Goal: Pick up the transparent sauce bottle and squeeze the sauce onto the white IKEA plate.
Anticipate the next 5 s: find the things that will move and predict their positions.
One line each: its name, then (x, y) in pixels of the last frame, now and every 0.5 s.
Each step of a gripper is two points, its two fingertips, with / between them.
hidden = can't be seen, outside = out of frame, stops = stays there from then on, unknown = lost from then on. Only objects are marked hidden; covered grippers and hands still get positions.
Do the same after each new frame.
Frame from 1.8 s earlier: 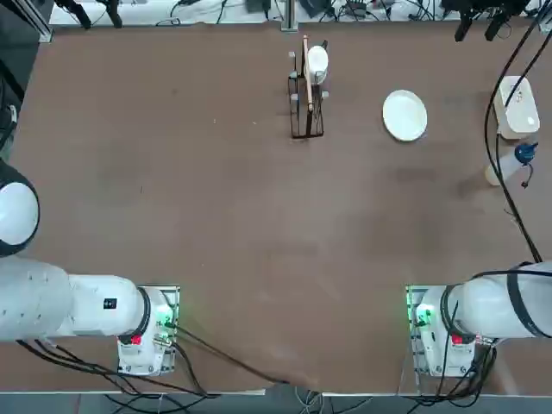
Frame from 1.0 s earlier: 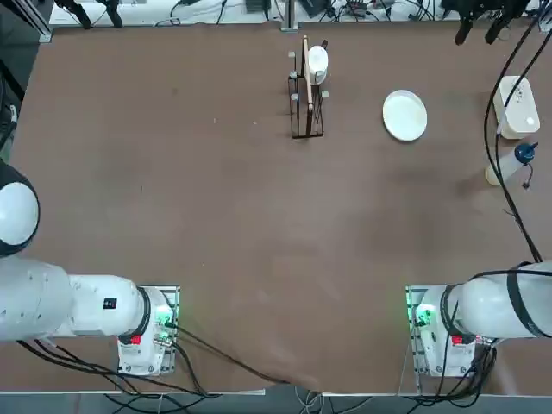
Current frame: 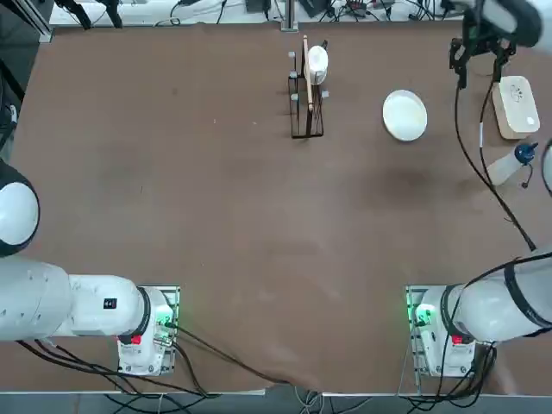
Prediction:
transparent sauce bottle with blue cap: (510, 165) (510, 165) (510, 165) (510, 165) (510, 165) (510, 165) (511, 165) (511, 164) (503, 146) (483, 102) (461, 89)
right gripper: (462, 87)/(497, 82) (471, 95)/(498, 98) (479, 102)/(500, 114) (490, 117)/(500, 137) (501, 137)/(505, 160) (508, 145)/(508, 169) (512, 153)/(514, 172) (514, 158)/(518, 172) (505, 139)/(510, 153) (483, 94)/(491, 106) (463, 79)/(473, 90)

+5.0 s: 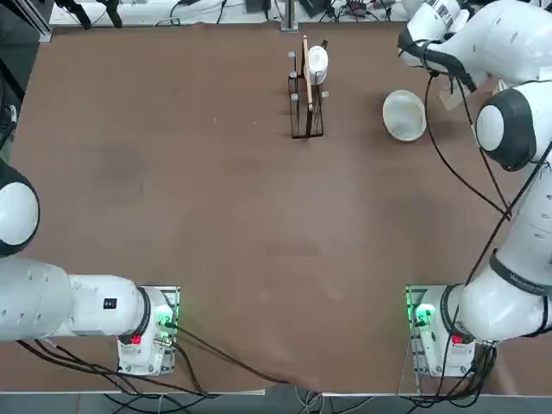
transparent sauce bottle with blue cap: (461, 89) (427, 90) (399, 90) (379, 91) (369, 96) (367, 110) (370, 109) (374, 106) (383, 100) (394, 99) (400, 102)
right gripper: (463, 79)/(473, 90) (430, 82)/(438, 94) (402, 81)/(409, 93) (383, 83)/(387, 97) (375, 89)/(376, 105) (373, 102)/(372, 119) (376, 102)/(374, 119) (381, 99)/(377, 116) (388, 94)/(389, 113) (397, 91)/(402, 113) (402, 93)/(406, 115)

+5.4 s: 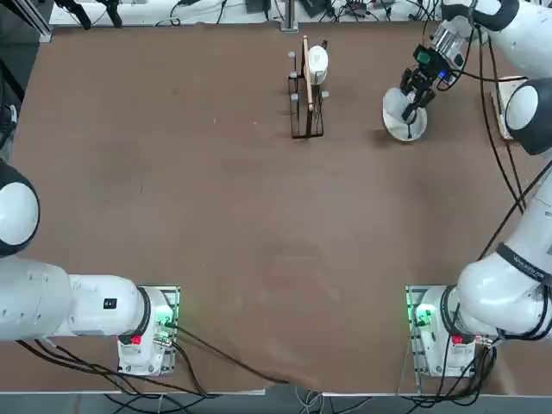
transparent sauce bottle with blue cap: (400, 106) (390, 110) (382, 110) (378, 103) (380, 100) (382, 102) (382, 103) (388, 99) (404, 96) (429, 99) (459, 114)
right gripper: (403, 97)/(406, 119) (393, 100)/(396, 122) (386, 101)/(387, 122) (384, 95)/(383, 116) (386, 93)/(385, 113) (386, 95)/(388, 113) (385, 95)/(388, 111) (391, 89)/(397, 102) (408, 85)/(416, 96) (433, 88)/(442, 99) (463, 103)/(471, 115)

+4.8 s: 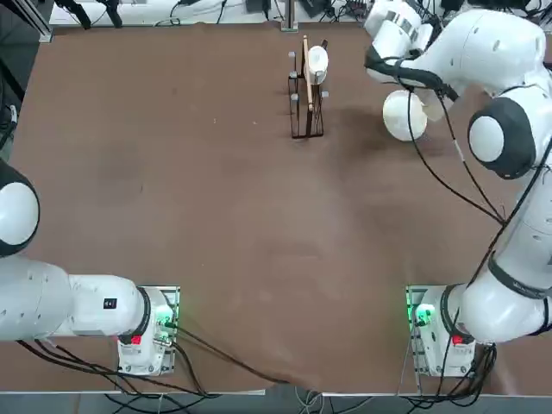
transparent sauce bottle with blue cap: (442, 101) (477, 126) (505, 150) (514, 164) (517, 172) stops
right gripper: (445, 90)/(455, 100) (481, 117)/(487, 131) (510, 141)/(515, 156) (519, 155)/(523, 171) (520, 162)/(524, 179) (518, 160)/(520, 181) (516, 156)/(514, 181) (511, 150)/(507, 176) (474, 128)/(478, 148) (442, 105)/(453, 122) (432, 92)/(448, 104)

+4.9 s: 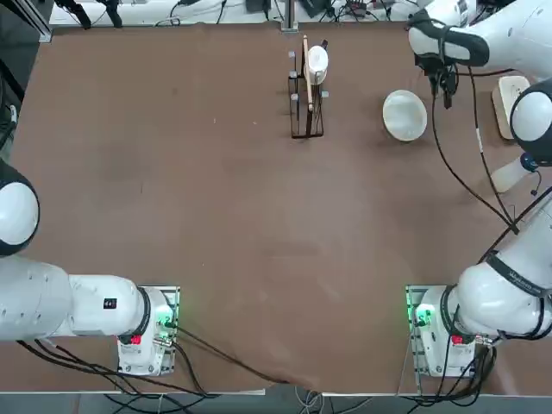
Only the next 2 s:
right gripper: (434, 95)/(448, 108) (428, 85)/(448, 94) (441, 58)/(468, 66) (449, 34)/(478, 41) (453, 22)/(482, 29)

